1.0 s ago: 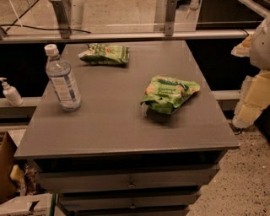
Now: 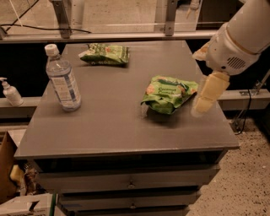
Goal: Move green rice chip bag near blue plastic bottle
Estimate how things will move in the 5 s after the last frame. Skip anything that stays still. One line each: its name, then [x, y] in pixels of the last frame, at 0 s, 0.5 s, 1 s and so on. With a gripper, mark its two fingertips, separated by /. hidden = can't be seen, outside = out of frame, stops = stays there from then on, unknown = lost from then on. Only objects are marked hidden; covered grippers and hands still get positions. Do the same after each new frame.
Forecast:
green rice chip bag: [169, 94] [169, 94] [168, 94] [165, 91] [157, 91] [131, 89] [114, 93] [104, 100] [100, 107] stops
robot gripper: [196, 114]/[194, 56] [175, 114]/[174, 62] [166, 115]/[166, 73] [162, 110]/[163, 79] [152, 100]/[153, 81] [127, 90]/[127, 74] [110, 93]/[109, 77] [101, 100]/[99, 83] [96, 108]/[94, 91] [97, 113]/[94, 96] [100, 116]/[97, 99]

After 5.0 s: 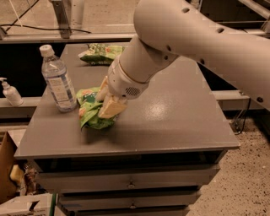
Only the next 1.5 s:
robot gripper: [100, 116]/[97, 99] [108, 131]/[99, 89] [120, 135]/[110, 76] [148, 123]/[144, 69]

